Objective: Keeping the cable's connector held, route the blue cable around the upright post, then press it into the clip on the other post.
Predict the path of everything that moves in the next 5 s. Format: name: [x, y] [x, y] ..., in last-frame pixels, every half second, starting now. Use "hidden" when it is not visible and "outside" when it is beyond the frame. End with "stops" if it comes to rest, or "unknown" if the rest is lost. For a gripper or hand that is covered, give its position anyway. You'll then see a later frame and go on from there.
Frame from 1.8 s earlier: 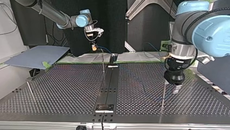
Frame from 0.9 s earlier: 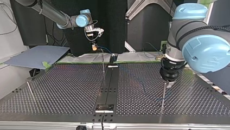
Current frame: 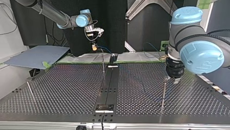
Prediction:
robot's left gripper: [173, 78] [170, 80] [157, 83] [140, 82] [139, 84] [141, 88] [144, 87] [144, 87] [139, 81] [133, 75] [129, 72]

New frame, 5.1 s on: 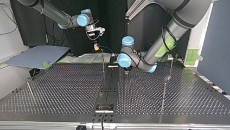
blue cable: [142, 78] [142, 78] [142, 78] [142, 77] [142, 75] [139, 70] [137, 65] [135, 61] [132, 59] [130, 58] [127, 57]
robot's left gripper: [127, 70] [120, 66] [117, 57] [111, 51] [110, 51] [110, 52] [110, 53] [110, 54] [111, 54] [110, 57] [110, 58]
robot's right gripper: [97, 47] [97, 47] [98, 47] [98, 47] [98, 47] [98, 46] [96, 46] [95, 46] [94, 50] [91, 53] [88, 55]

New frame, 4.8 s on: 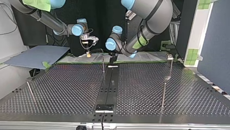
blue cable: [128, 57] [126, 57] [124, 58] [122, 58] [120, 59] [120, 59] [120, 59] [119, 57] [119, 55] stops
robot's left gripper: [111, 56] [110, 61] [113, 63] [112, 65] [112, 68] [111, 67] [111, 63] [110, 58] [106, 51] [104, 53] [104, 53]
robot's right gripper: [89, 54] [86, 57] [82, 60] [78, 61] [75, 61] stops

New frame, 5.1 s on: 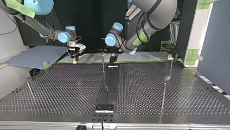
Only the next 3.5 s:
robot's left gripper: [104, 53] [103, 53] [104, 51] [109, 49] [114, 45] [119, 40] [123, 34] [123, 33]

